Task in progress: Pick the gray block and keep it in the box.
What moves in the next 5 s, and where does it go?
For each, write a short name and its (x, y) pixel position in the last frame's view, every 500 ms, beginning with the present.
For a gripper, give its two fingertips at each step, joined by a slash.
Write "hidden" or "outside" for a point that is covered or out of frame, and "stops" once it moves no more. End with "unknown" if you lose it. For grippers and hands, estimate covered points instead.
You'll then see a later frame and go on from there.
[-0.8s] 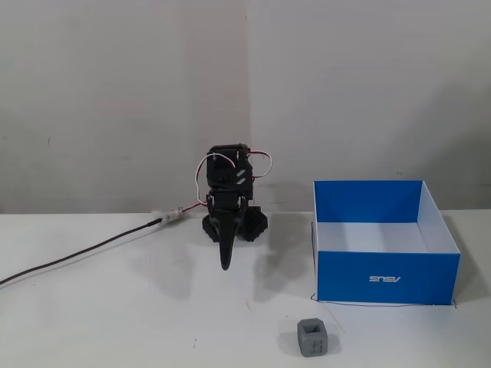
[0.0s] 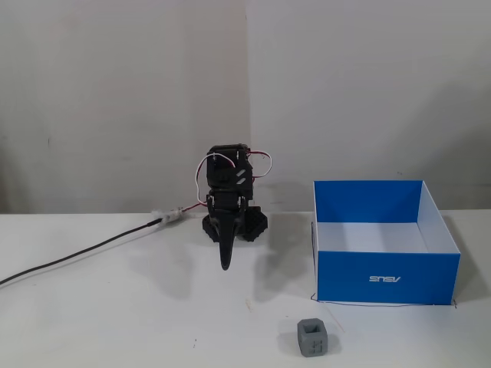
gray block: (312, 337) (312, 337) (312, 337) (312, 337) (312, 337) (309, 306) (305, 266) (301, 226) hidden hidden (412, 263)
gripper: (228, 269)/(228, 269) (238, 269)/(238, 268) (259, 241)/(259, 241) (293, 261)/(293, 261) (299, 303)/(310, 315) (307, 324)/(320, 345) (304, 326)/(310, 337) (292, 228)/(296, 226) (331, 171)/(341, 160) (359, 180)/(393, 161) (282, 209)/(282, 209)

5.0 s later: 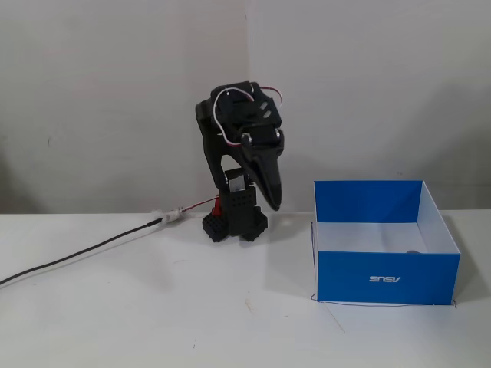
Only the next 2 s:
gripper: (282, 209)/(282, 209) (233, 235)/(233, 235) (235, 259)/(235, 259) (229, 265)/(229, 263) (229, 264)/(229, 264)

